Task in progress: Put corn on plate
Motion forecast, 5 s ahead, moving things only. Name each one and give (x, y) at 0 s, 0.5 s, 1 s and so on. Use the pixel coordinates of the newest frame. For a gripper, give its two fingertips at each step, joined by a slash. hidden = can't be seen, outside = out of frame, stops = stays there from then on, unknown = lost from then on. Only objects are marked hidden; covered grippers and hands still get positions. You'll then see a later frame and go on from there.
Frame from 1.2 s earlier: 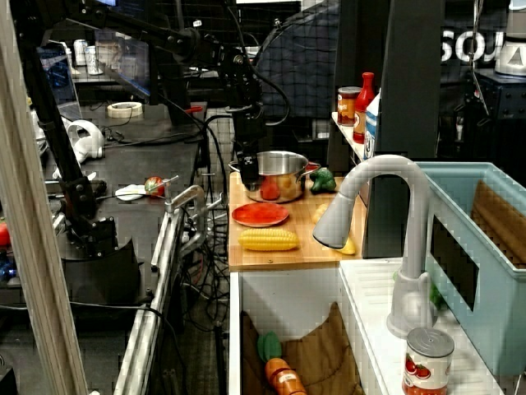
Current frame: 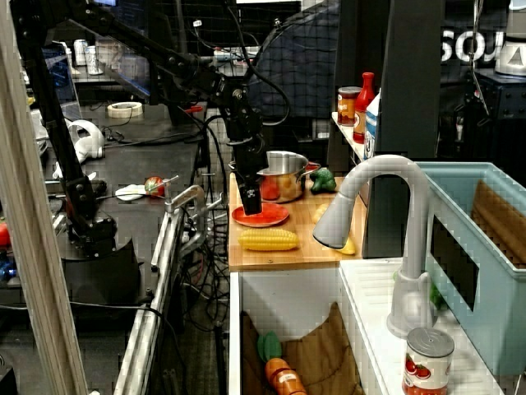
yellow corn cob: (269, 239) (269, 236) (269, 233) (268, 229) (265, 225) (266, 205) (268, 185) (269, 165) (261, 173) (258, 187) (258, 197)
black robot gripper: (253, 215)/(254, 196) (262, 223)/(261, 206) (272, 231)/(268, 216) (274, 232)/(270, 219) (272, 228)/(269, 217) (274, 207)/(271, 197) (275, 186)/(273, 177) (277, 165)/(276, 157) (268, 175)/(268, 166) (265, 189)/(265, 180) (263, 199)/(264, 189)

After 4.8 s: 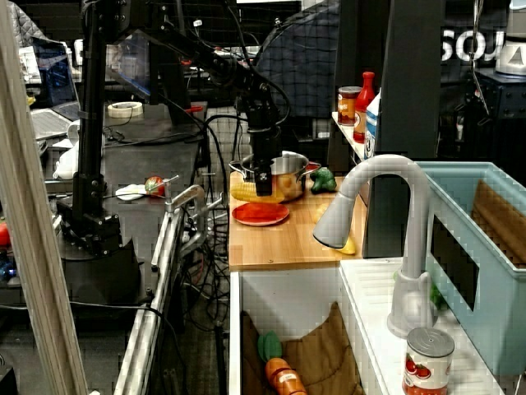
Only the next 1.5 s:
yellow corn cob: (258, 193) (257, 203) (256, 209) (256, 208)
black robot gripper: (264, 196)/(265, 186) (262, 204)/(263, 195) (261, 209)/(262, 199) (261, 210)/(262, 198)

